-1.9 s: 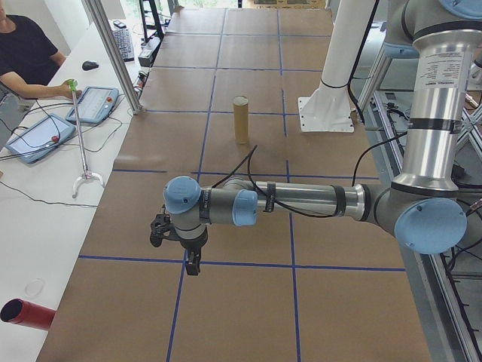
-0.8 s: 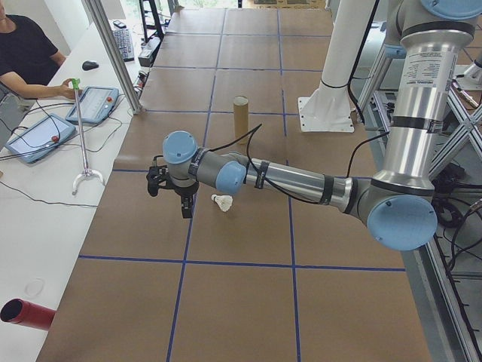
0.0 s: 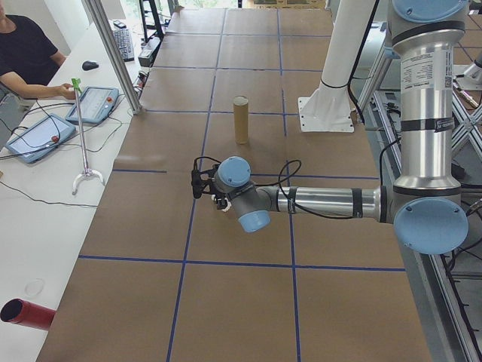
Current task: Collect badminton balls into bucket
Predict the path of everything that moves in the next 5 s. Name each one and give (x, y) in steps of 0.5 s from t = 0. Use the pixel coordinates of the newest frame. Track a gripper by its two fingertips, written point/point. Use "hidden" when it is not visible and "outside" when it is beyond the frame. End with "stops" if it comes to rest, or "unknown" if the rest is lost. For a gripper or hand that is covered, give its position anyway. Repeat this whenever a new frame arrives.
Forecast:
white shuttlecock: (223, 202) (223, 202) (223, 202) (223, 202) (223, 202) (223, 202) (223, 202) (224, 203) (227, 194) (232, 182) (234, 153)
black robot gripper: (221, 209)/(224, 199) (225, 206)/(224, 197) (230, 204)/(224, 195) (230, 206)/(223, 197) (230, 208)/(222, 200) (230, 210)/(222, 202) (229, 209)/(223, 203) (228, 208)/(224, 204) (231, 199)/(227, 195) (234, 185)/(230, 182) (236, 155)/(233, 152)

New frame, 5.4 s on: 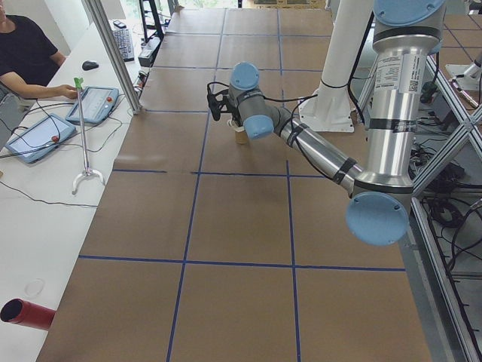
white shuttlecock: (235, 124) (238, 108) (242, 91) (243, 80) (238, 81) (238, 84) (237, 87) (238, 90) (240, 92) (240, 94) (240, 97)
black robot gripper: (237, 126)/(235, 123) (239, 108)/(238, 105) (241, 91)/(242, 88) (242, 79)/(243, 76) (238, 81)/(240, 78) (238, 84)/(240, 82) (238, 86)/(240, 85) (238, 88)/(241, 88) (241, 89)/(243, 88) (237, 88)/(243, 86) (233, 87)/(242, 83)

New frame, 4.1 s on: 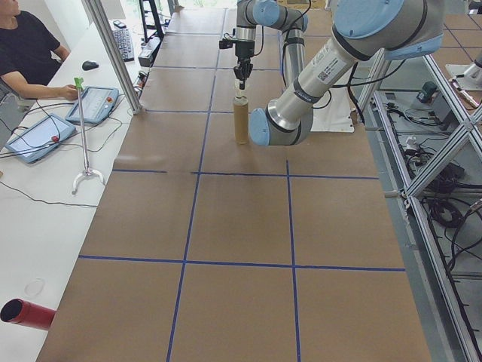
black robot gripper: (241, 89)/(243, 88) (237, 88)/(242, 85) (233, 87)/(242, 83) (224, 92)/(236, 86) (204, 114)/(219, 106) (184, 136)/(201, 126) (181, 168)/(196, 157) (190, 207)/(200, 197) (199, 246)/(204, 236) (202, 263)/(205, 253) (203, 276)/(206, 266)

